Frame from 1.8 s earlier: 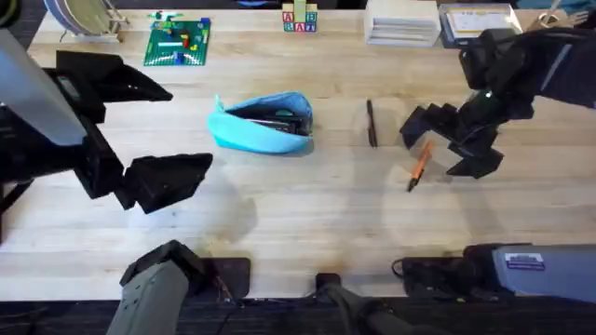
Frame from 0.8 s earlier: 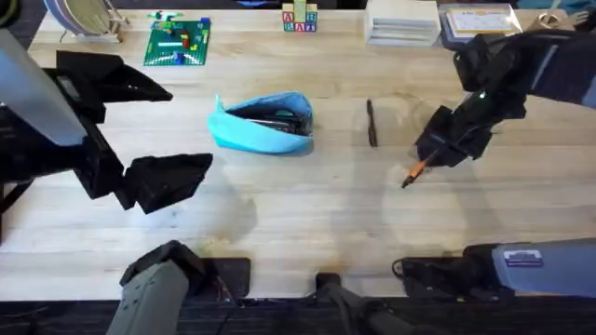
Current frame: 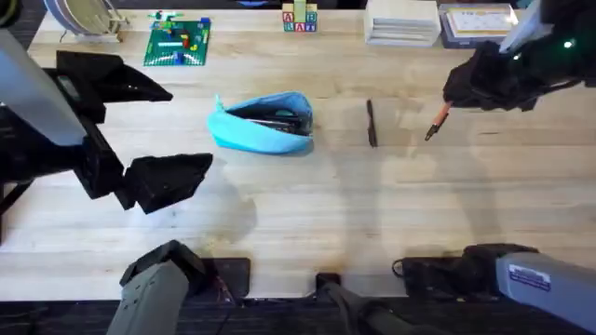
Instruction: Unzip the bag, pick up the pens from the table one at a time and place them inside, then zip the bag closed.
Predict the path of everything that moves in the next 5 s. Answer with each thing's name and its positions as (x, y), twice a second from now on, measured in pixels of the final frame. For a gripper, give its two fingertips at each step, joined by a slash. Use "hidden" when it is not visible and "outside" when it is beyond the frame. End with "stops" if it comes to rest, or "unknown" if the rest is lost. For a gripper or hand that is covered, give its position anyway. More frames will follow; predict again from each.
orange pen: (441, 114) (425, 87) (366, 40) (315, 53) (287, 85) (277, 111) (277, 117) (277, 122) stops
robot's right gripper: (455, 96)/(455, 96) (420, 74)/(420, 74) (360, 33)/(360, 33) (309, 60)/(309, 60) (275, 87)/(275, 87) (273, 114)/(273, 114) (268, 133)/(274, 91) (268, 126)/(278, 83) (300, 87)/(331, 44) (343, 85)/(390, 57) (380, 82)/(429, 71)

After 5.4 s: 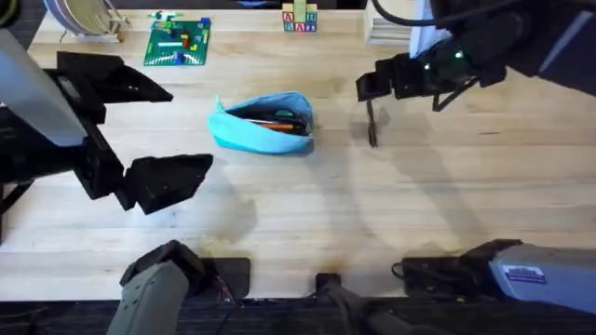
black pen: (372, 123) (372, 123) (372, 123) (372, 123) (373, 123) (376, 121) (377, 116) (388, 86) (369, 74) (325, 74) (281, 74)
robot's right gripper: (371, 94)/(415, 88) (363, 108)/(404, 104) (357, 112)/(396, 107) (357, 112)/(395, 108) (356, 116)/(393, 111) (375, 113)/(376, 113) (376, 112)/(376, 112) (389, 70)/(389, 70) (394, 51)/(394, 51) (341, 67)/(341, 67) (281, 78)/(281, 77)

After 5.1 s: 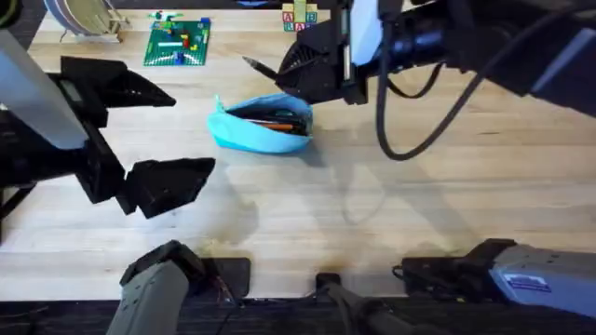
black pen: (272, 74) (267, 90) (263, 105) (264, 113) (269, 116) (274, 120) stops
robot's left gripper: (174, 102)/(214, 153) (174, 102)/(214, 153) (174, 102)/(214, 153) (174, 102)/(214, 153) (174, 102)/(214, 153) (174, 102)/(214, 153) (174, 102)/(214, 153) (176, 102)/(213, 149) (178, 98)/(205, 141) (149, 101)/(175, 138) (134, 92)/(161, 127)
robot's right gripper: (273, 80)/(273, 80) (261, 97)/(261, 97) (260, 111)/(260, 111) (261, 131)/(261, 95) (258, 132)/(263, 92) (270, 102)/(295, 68) (303, 102)/(335, 67) (308, 109)/(340, 75) stops

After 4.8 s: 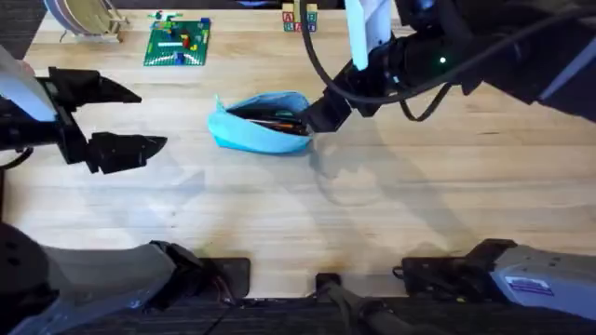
robot's left gripper: (138, 98)/(164, 132) (127, 85)/(156, 122) (125, 80)/(155, 118) (133, 83)/(160, 115) stops
robot's right gripper: (309, 109)/(341, 74) (309, 109)/(341, 74) (309, 109)/(341, 74) (308, 108)/(341, 74) (309, 96)/(347, 66) (296, 75)/(338, 41) (267, 50)/(314, 12) (223, 57)/(265, 18) (182, 51)/(225, 13) (193, 78)/(230, 46) (181, 77)/(220, 49)

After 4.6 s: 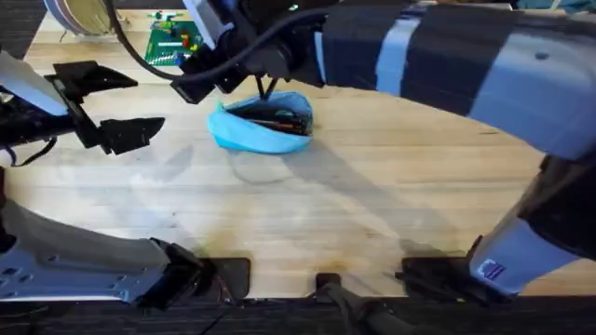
robot's right gripper: (190, 78)/(229, 47) (182, 81)/(222, 53) (195, 94)/(232, 70) (206, 102)/(238, 83) (209, 107)/(233, 94) (216, 107)/(224, 103) (217, 107)/(221, 105) (215, 103)/(217, 102) (216, 103)/(216, 102) (213, 95)/(213, 95) (215, 97)/(215, 97)

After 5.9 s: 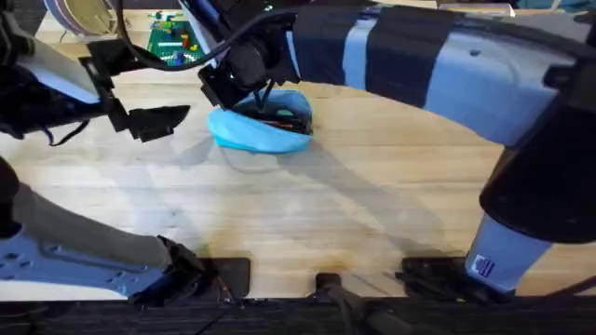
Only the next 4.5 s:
robot's left gripper: (166, 65)/(189, 103) (188, 73)/(206, 108) (207, 83)/(220, 116) (212, 92)/(223, 125) (215, 99)/(220, 118) (218, 110)/(218, 110) stops
robot's right gripper: (222, 91)/(222, 91) (222, 91)/(222, 91) (222, 91)/(222, 91) (222, 91)/(222, 91) (222, 91)/(222, 91) (222, 91)/(222, 91) (236, 93)/(236, 93) (249, 85)/(249, 85) (256, 85)/(257, 85) (274, 86)/(274, 86)

